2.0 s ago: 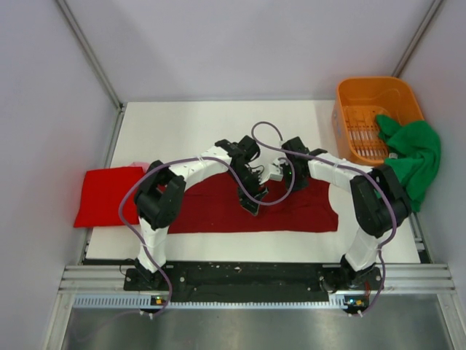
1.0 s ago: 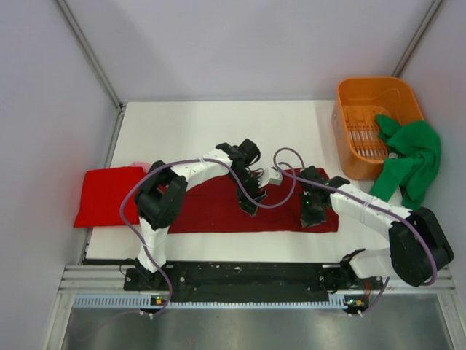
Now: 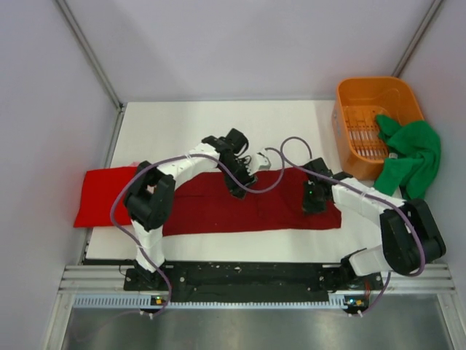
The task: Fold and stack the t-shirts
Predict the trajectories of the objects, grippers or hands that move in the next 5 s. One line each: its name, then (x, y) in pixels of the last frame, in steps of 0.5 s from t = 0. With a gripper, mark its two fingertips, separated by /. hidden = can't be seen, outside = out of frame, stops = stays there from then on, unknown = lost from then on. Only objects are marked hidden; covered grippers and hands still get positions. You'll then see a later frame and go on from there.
dark red t-shirt: (246, 201) (246, 201) (243, 193) (241, 190) (242, 188) (252, 177) (252, 177) (252, 177) (253, 174) (255, 164) (254, 152)
robot's left gripper: (239, 189)/(242, 198) (175, 180)/(177, 181) (173, 202)/(175, 205) (184, 212)/(186, 217) (168, 210)/(170, 213) (199, 226)/(200, 232) (206, 209)/(207, 226) (203, 234)/(199, 249) (205, 238)/(205, 238) (216, 202)/(216, 202) (223, 154)/(223, 154)
robot's right gripper: (305, 212)/(305, 212) (313, 179)/(313, 179) (287, 136)/(287, 136) (289, 124)/(290, 124) (306, 157)/(306, 157) (288, 125)/(290, 125) (289, 132)/(307, 124) (265, 246)/(261, 224) (266, 248)/(264, 244) (270, 211)/(270, 210) (275, 159)/(275, 158)

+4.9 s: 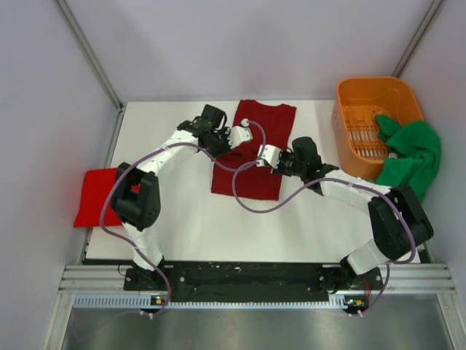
dark red t-shirt: (254, 152) (255, 151) (255, 151) (255, 151) (255, 151) (255, 152) (256, 156) (256, 169) (256, 185) (260, 177) (261, 167)
robot's left gripper: (222, 155)/(222, 155) (228, 148)/(228, 148) (227, 136)/(230, 143) (226, 131)/(229, 140) (218, 187)/(217, 197) (220, 183)/(220, 192) (219, 191)/(219, 191) (208, 216)/(208, 216) (220, 182)/(220, 182) (238, 144)/(238, 144) (241, 137)/(241, 137)
robot's right gripper: (274, 161)/(275, 160) (281, 157)/(281, 157) (280, 155)/(282, 149) (278, 150)/(283, 136) (274, 206)/(273, 192) (274, 201)/(274, 191) (276, 198)/(276, 198) (278, 226)/(278, 226) (288, 194)/(288, 193) (296, 162)/(296, 161) (296, 150)/(296, 150)

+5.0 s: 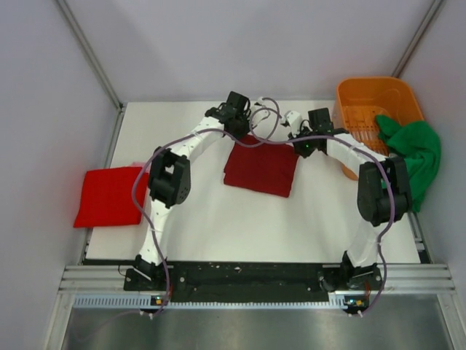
dark red t-shirt: (261, 167) (261, 162) (261, 160) (257, 164) (253, 168) (208, 184) (168, 192) (136, 189) (120, 187) (117, 189) (116, 191)
robot's left gripper: (241, 137)/(241, 137) (234, 131)/(239, 136) (219, 129)/(232, 134) (231, 159)/(242, 160) (229, 170)/(229, 170) (180, 183)/(180, 183) (145, 185)/(145, 185) (116, 178)/(116, 178) (93, 174)/(93, 174) (61, 181)/(85, 188) (120, 155)/(142, 169)
robot's right gripper: (296, 151)/(296, 151) (293, 140)/(298, 136) (291, 135)/(303, 132) (289, 163)/(300, 162) (293, 162)/(306, 161) (290, 161)/(313, 158) (292, 162)/(315, 159) (294, 165)/(317, 161) stops

